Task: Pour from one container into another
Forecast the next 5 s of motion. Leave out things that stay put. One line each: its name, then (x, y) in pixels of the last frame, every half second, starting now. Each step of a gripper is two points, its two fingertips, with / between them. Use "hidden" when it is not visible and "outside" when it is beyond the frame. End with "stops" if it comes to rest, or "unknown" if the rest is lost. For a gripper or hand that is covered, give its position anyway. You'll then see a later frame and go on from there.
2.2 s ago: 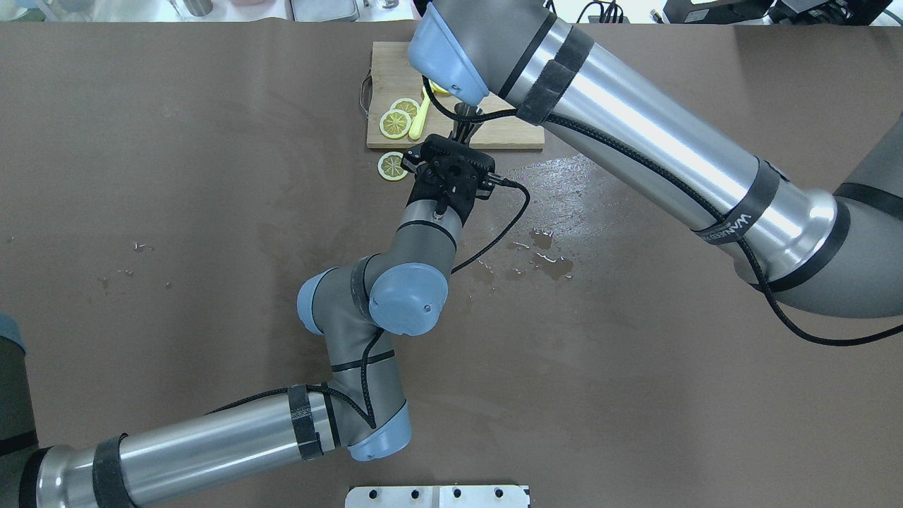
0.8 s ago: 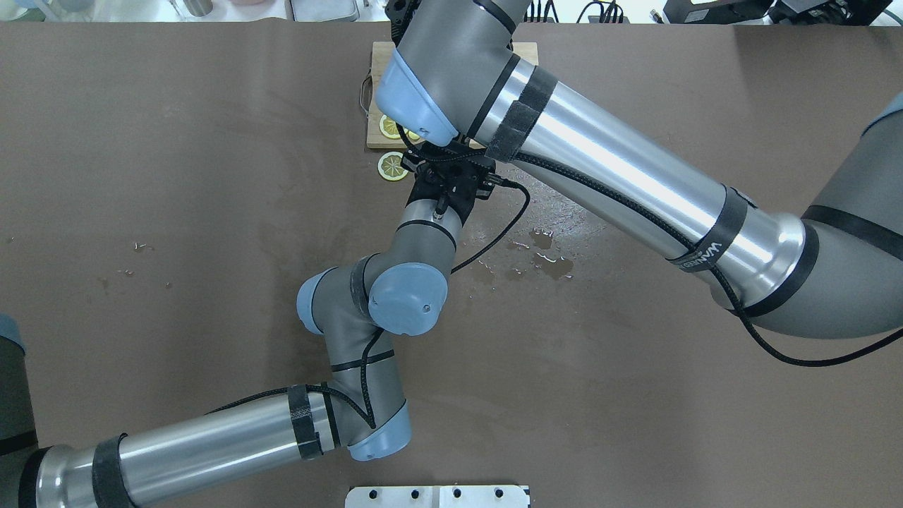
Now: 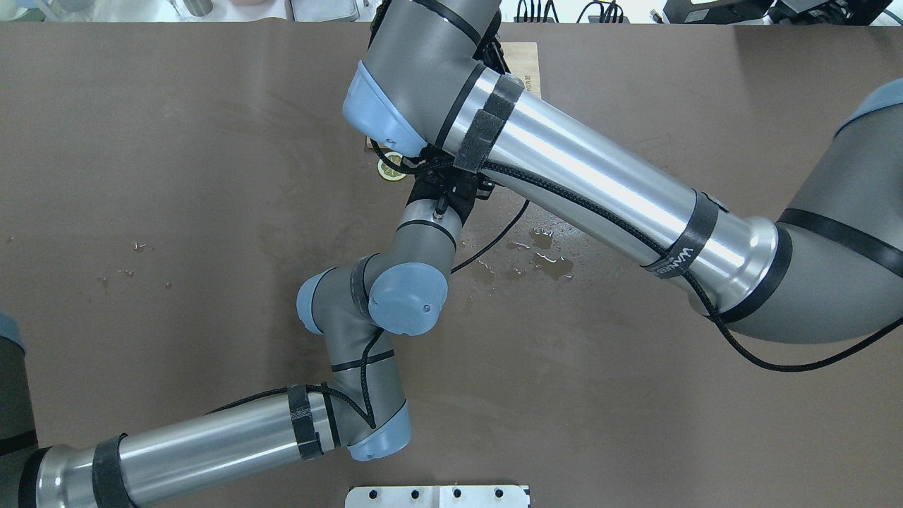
steel double-cone jigger: hidden hidden hidden hidden hidden (459, 123) (427, 115) (359, 110) (268, 133) (174, 163) (80, 194)
small clear glass cup: hidden (512, 89) (513, 88) (513, 86) (508, 83) hidden hidden (621, 36) (672, 83) (696, 128) (719, 172)
left gripper: (456, 123)/(471, 127) (456, 123)/(471, 127) (455, 123)/(471, 127) (454, 123)/(470, 127) (452, 123)/(468, 127) (450, 123)/(467, 127) (418, 116)/(433, 121) (349, 111)/(365, 118) (260, 133)/(277, 140) (169, 165)/(187, 169) (78, 196)/(96, 198)
right gripper: (504, 79)/(488, 97) (511, 78)/(497, 96) (512, 76)/(499, 95) (512, 75)/(499, 93) (495, 68)/(484, 91) (465, 58)/(459, 88) (539, 10)/(543, 47) (621, 19)/(626, 57) (670, 68)/(675, 108) (690, 114)/(698, 151) (709, 159)/(721, 193)

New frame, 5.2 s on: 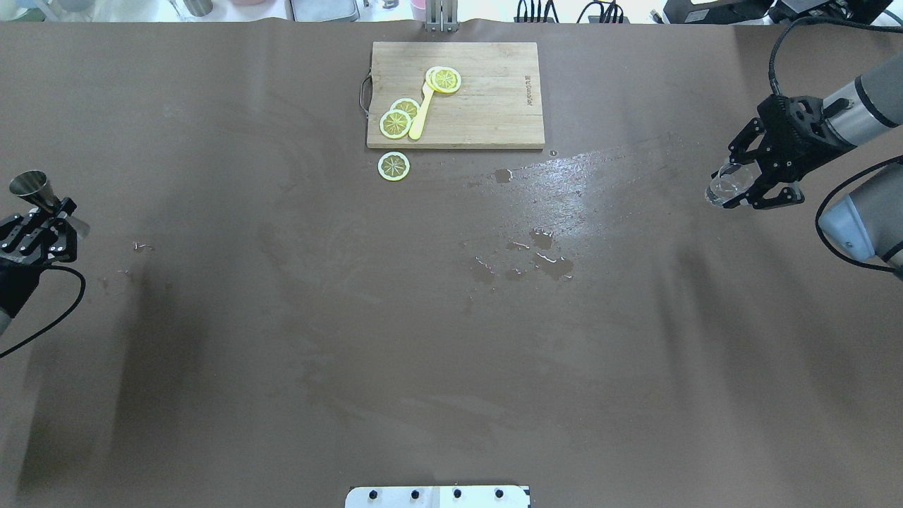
steel double-cone jigger: (51, 203) (41, 231) (37, 247) (40, 255) (43, 259) (43, 263) stops
small clear glass cup: (727, 186) (722, 181) (715, 177) stops
left gripper: (49, 206)/(68, 207) (38, 233)/(57, 233) (35, 250)/(53, 247) (37, 258)/(55, 253) (40, 261)/(58, 256) (35, 265)/(62, 258) (24, 269)/(67, 260) (8, 271)/(54, 259) (1, 266)/(37, 253) (8, 249)/(57, 245) (101, 237)/(171, 255)
right gripper: (715, 174)/(728, 206) (710, 167)/(722, 199) (706, 163)/(716, 192) (706, 160)/(713, 189) (708, 159)/(715, 188) (709, 158)/(716, 188) stops

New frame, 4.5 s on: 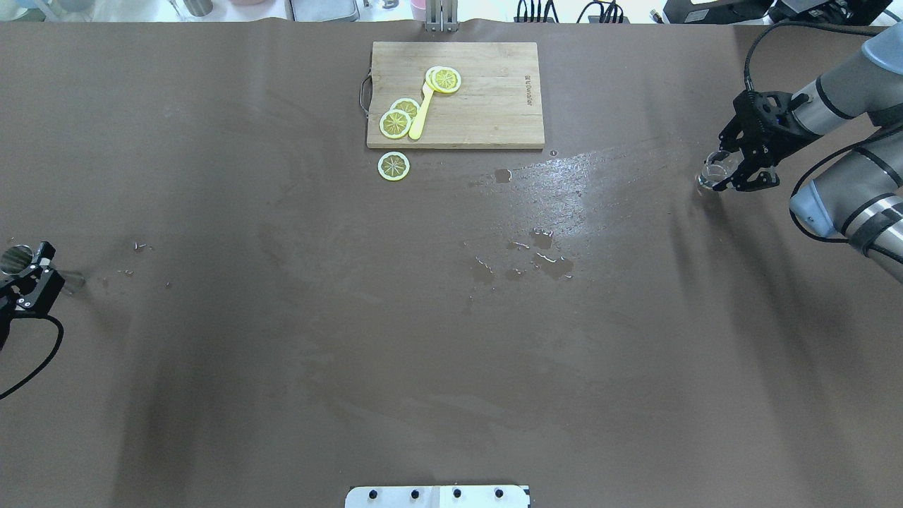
left gripper: (0, 250)/(48, 244) (94, 238)/(162, 254) (64, 181)/(116, 196) (28, 131)/(63, 144) outside outside outside outside outside outside outside
right gripper: (710, 159)/(717, 189) (712, 153)/(719, 192) (710, 155)/(716, 193) (706, 155)/(712, 195) (698, 145)/(710, 193) (689, 122)/(695, 169) (697, 81)/(684, 125) (760, 62)/(744, 89) (849, 54)/(843, 71) outside outside

